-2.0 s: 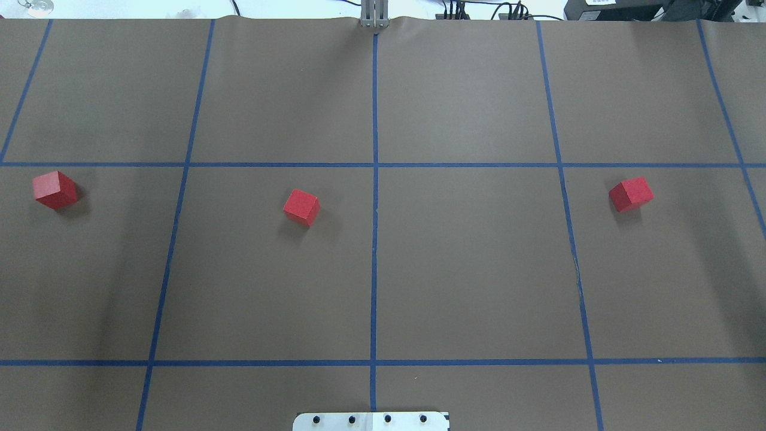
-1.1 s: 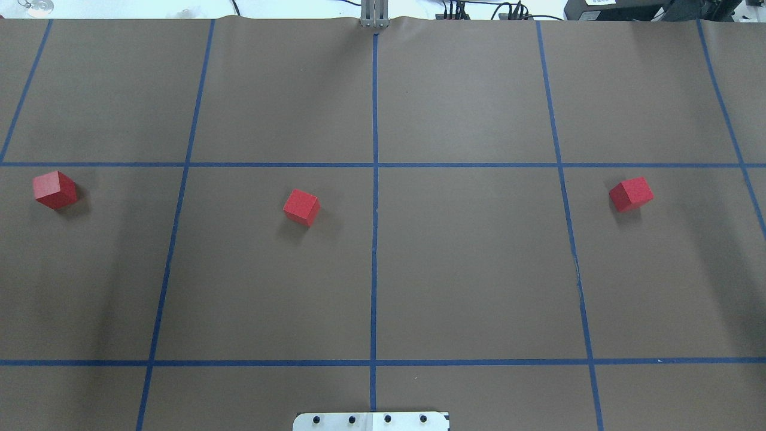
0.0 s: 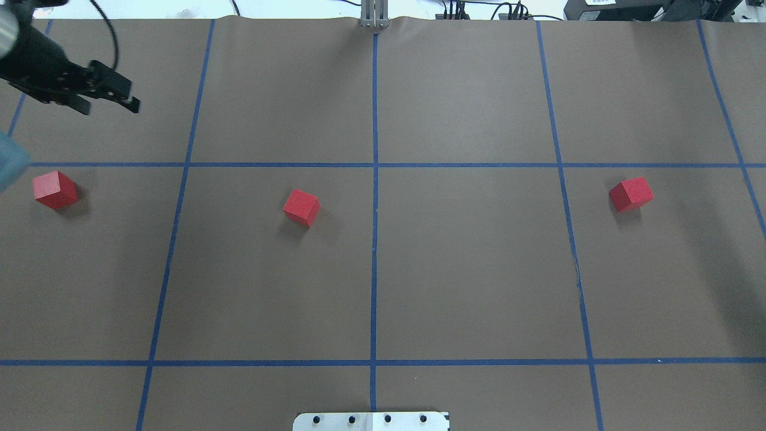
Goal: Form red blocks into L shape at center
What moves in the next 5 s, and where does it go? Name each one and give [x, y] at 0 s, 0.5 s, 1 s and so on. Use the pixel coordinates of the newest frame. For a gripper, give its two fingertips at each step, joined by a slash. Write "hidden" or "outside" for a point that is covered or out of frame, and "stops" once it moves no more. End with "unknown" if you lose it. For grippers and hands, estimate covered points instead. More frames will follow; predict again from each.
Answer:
red cube: [302, 207] [302, 207] [302, 207] [302, 207] [302, 207] [303, 208] [330, 195] [356, 187] [364, 188] [367, 193] [370, 196]
robot's left gripper: [80, 108]/[126, 109] [223, 158]/[269, 165] [269, 179]/[312, 190] [281, 194]/[321, 206] [282, 200]/[322, 212] [291, 202]/[318, 210] [317, 189]/[342, 194] [349, 179]/[374, 181] [352, 181]/[377, 183] [355, 188]/[380, 189] [358, 192]/[383, 192]

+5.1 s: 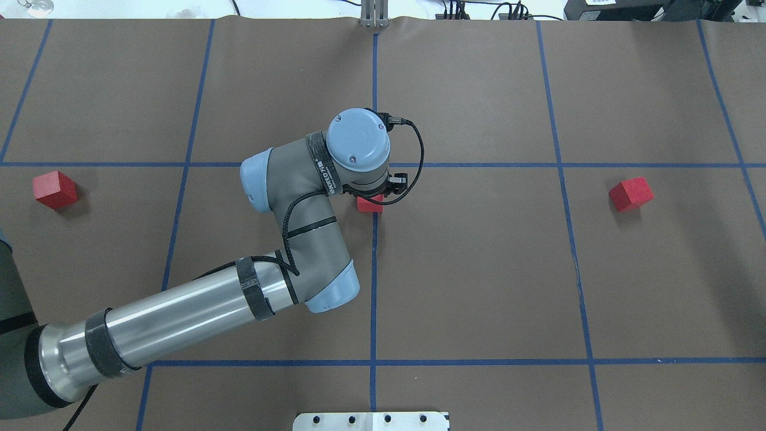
red cube: [631, 194] [631, 194] [631, 194] [631, 194] [631, 194] [630, 194] [621, 189] [562, 167] [499, 186] [436, 206] [373, 226]
robot's left gripper: [358, 193]/[384, 194] [353, 187]/[395, 187] [323, 142]/[367, 140] [259, 123]/[304, 120] [247, 120]/[292, 118] [246, 120]/[292, 118] [239, 119]/[284, 117] [162, 119]/[208, 121] [63, 105]/[110, 111] [38, 104]/[84, 110] [37, 104]/[83, 110]
robot's right gripper: outside outside [762, 157]/outside [657, 179]/[698, 170] [625, 194]/[664, 185] [617, 203]/[656, 194] [615, 197]/[638, 191] [556, 172]/[583, 167] [426, 210]/[456, 208] [359, 228]/[387, 228] [359, 229]/[385, 229]

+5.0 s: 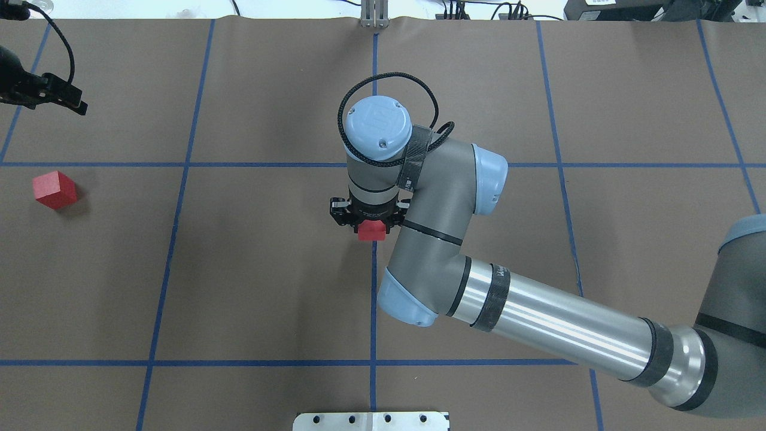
robot's left gripper: [37, 104]/[83, 110] [38, 104]/[84, 110] [37, 104]/[83, 110] [37, 105]/[83, 110] [37, 105]/[83, 110] [37, 104]/[83, 110] [37, 105]/[83, 110] [30, 103]/[77, 109] outside/[42, 129] outside/[17, 151] [8, 179]/[54, 168]
robot's right gripper: [359, 228]/[385, 229] [361, 227]/[387, 227] [359, 225]/[384, 226] [357, 221]/[383, 221] [358, 219]/[383, 220] [359, 218]/[384, 219] [357, 215]/[388, 215] [350, 208]/[394, 209] [362, 174]/[408, 178] [417, 141]/[465, 144] [452, 125]/[500, 124]

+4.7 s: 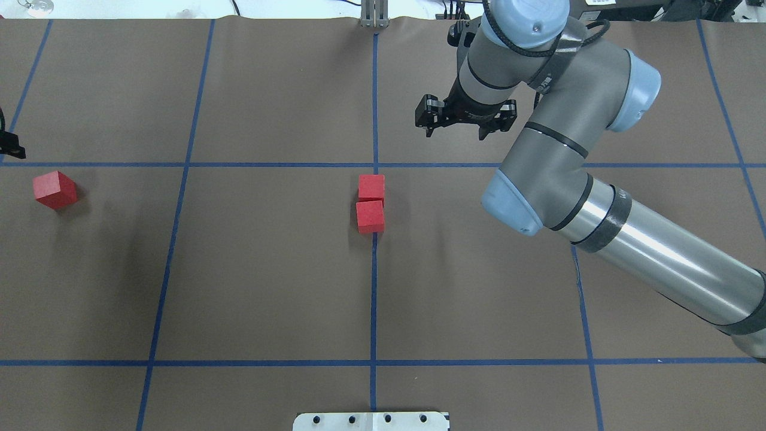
red cube: [55, 189] [55, 189] [55, 189] [56, 189] [126, 174] [197, 159] [247, 158] hidden hidden hidden hidden
robot's left gripper: outside/[30, 158] [18, 186]/[63, 175] [29, 202]/[73, 192] [45, 198]/[70, 192] [84, 160]/[110, 151] [174, 145]/[195, 129] [265, 176]/[276, 154] [316, 181]/[320, 159] [329, 192]/[330, 169] [342, 197]/[343, 175] [348, 199]/[350, 177]
robot's right gripper: [436, 130]/[484, 132] [457, 124]/[505, 123] [461, 126]/[509, 125] [463, 127]/[510, 126] [480, 121]/[527, 121] [518, 112]/[565, 109] [540, 125]/[587, 120] [547, 132]/[593, 127] stops

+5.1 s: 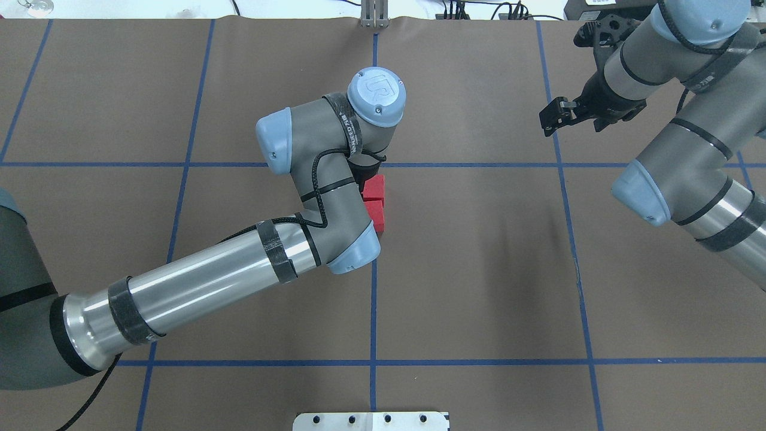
robot's left gripper: [349, 201]/[350, 179] [350, 204]/[351, 182] [351, 204]/[353, 181] [352, 204]/[354, 182] [352, 204]/[354, 181] [350, 211]/[354, 172] [331, 205]/[338, 167] [264, 182]/[281, 145] [160, 128]/[202, 105] [41, 116]/[95, 114] outside
robot's right gripper: [547, 132]/[593, 127] [547, 132]/[593, 127] [547, 132]/[593, 127] [547, 132]/[593, 127] [547, 132]/[593, 127] [546, 131]/[592, 127] [543, 130]/[590, 125] [548, 124]/[595, 119] [601, 109]/[649, 108] [713, 112]/[765, 114] outside

